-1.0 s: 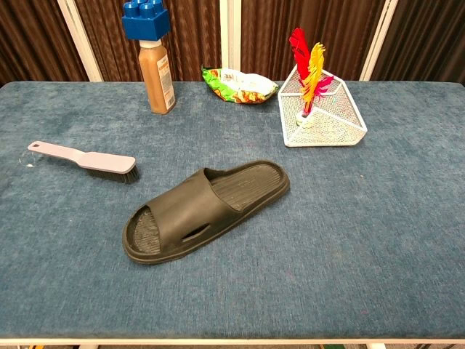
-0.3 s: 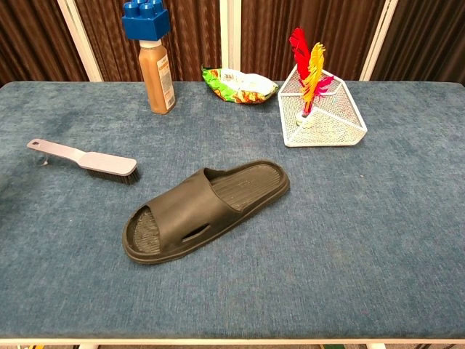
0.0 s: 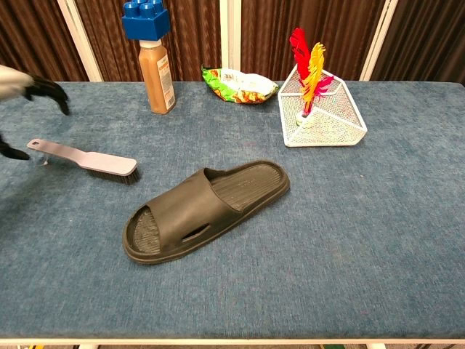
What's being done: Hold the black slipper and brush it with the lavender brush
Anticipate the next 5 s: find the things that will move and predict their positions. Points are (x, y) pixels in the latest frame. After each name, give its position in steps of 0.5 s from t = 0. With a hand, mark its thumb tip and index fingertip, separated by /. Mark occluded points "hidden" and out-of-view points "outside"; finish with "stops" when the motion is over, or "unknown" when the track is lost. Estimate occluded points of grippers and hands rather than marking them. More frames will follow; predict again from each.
lavender brush: (92, 161) (92, 161) (92, 161) (89, 163) (87, 161) (89, 156) (100, 126) (109, 138) (128, 170) (147, 194) (147, 193)
left robot hand: (28, 157)/(68, 113) (52, 174)/(81, 148) (52, 181)/(73, 156) (60, 180)/(75, 160) (68, 176)/(73, 160) (75, 162)/(73, 156) (84, 139)/(90, 129) (90, 155)/(97, 142) (106, 185)/(116, 171) (124, 204)/(136, 190) (126, 202)/(139, 188)
right robot hand: outside outside outside outside outside outside outside (411, 172)/(351, 106) (316, 194)/(258, 147) (285, 201)/(236, 166) (281, 200)/(233, 168)

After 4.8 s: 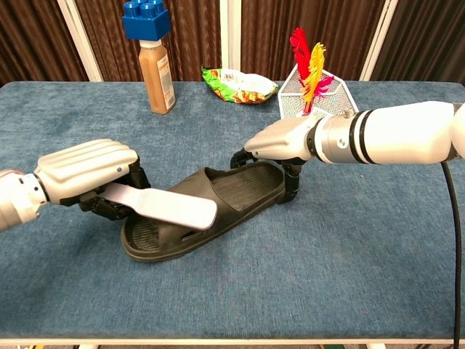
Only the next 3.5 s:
lavender brush: (150, 204) (144, 181) (145, 188) (140, 177) (139, 177) (144, 191) (124, 152) (102, 142)
left robot hand: (129, 212)/(143, 198) (122, 190)/(135, 176) (124, 196)/(137, 182) (120, 186)/(131, 171) (119, 184)/(131, 170) (121, 194)/(137, 181) (103, 155)/(114, 141) (80, 146)/(89, 134)
right robot hand: (280, 201)/(233, 169) (281, 199)/(233, 167) (281, 198)/(233, 166) (281, 198)/(233, 166) (282, 198)/(234, 167) (281, 199)/(233, 166) (284, 194)/(235, 158) (301, 172)/(243, 120)

